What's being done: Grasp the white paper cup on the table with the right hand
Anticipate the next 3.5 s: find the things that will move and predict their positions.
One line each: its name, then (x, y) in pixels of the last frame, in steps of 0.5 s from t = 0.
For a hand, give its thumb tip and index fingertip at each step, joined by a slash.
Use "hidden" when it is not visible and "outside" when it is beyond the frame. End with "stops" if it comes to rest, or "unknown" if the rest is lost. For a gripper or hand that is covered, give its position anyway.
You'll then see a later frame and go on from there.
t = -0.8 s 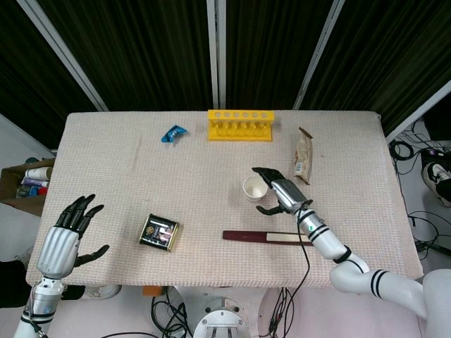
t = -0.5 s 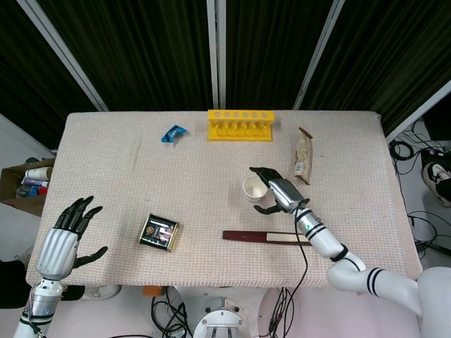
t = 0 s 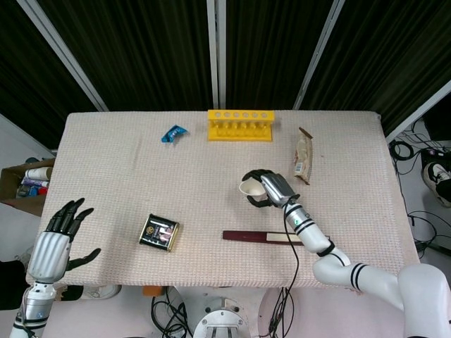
white paper cup: (253, 189) (249, 193) (258, 194) (267, 201) (266, 201) (262, 199) (249, 195) (254, 199)
left robot hand: (99, 250)/(93, 209) (98, 252)/(91, 211) (95, 254)/(87, 213) (93, 255)/(85, 214) (88, 257)/(78, 216) stops
right robot hand: (248, 197)/(242, 180) (249, 194)/(245, 177) (258, 204)/(256, 175) (272, 215)/(259, 180) (261, 211)/(248, 191) (256, 211)/(244, 192) (240, 204)/(235, 189) (243, 208)/(237, 182)

